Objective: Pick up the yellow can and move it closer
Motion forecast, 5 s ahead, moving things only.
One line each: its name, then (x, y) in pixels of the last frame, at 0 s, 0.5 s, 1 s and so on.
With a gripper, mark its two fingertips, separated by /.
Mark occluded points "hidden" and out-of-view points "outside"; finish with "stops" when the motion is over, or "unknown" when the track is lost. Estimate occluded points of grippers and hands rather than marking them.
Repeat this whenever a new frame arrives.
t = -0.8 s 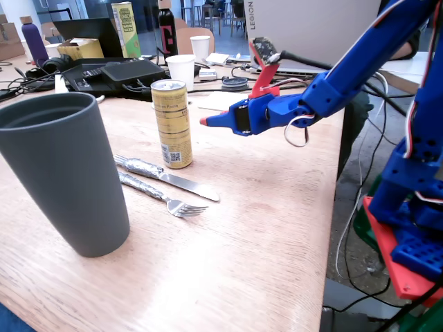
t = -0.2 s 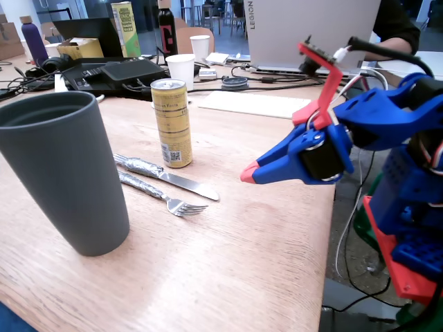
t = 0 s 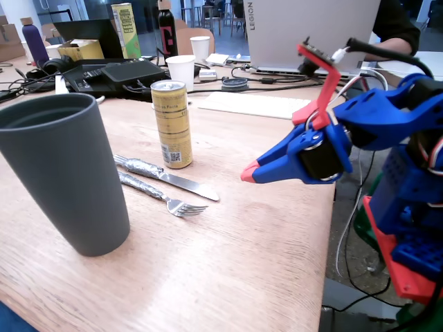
yellow can: (173, 124) (173, 124) (173, 124) (173, 124) (171, 124) (169, 123) (167, 122) (165, 122) (177, 125) (196, 125) (220, 133)
blue gripper with red tips: (242, 178)/(243, 174) (230, 183)/(240, 162) (208, 172)/(227, 147) (182, 147)/(210, 127) (165, 139)/(196, 119) (157, 141)/(185, 118) (148, 135)/(175, 114) (140, 128)/(166, 111) (149, 129)/(171, 113) (166, 134)/(185, 116) (190, 146)/(208, 125)

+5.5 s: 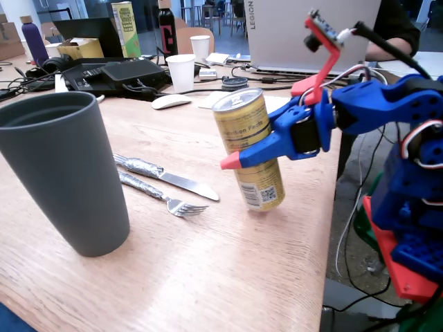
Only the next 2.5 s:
yellow can: (249, 149) (260, 165) stops
blue gripper with red tips: (221, 165)/(236, 140) (229, 176)/(244, 151) stops

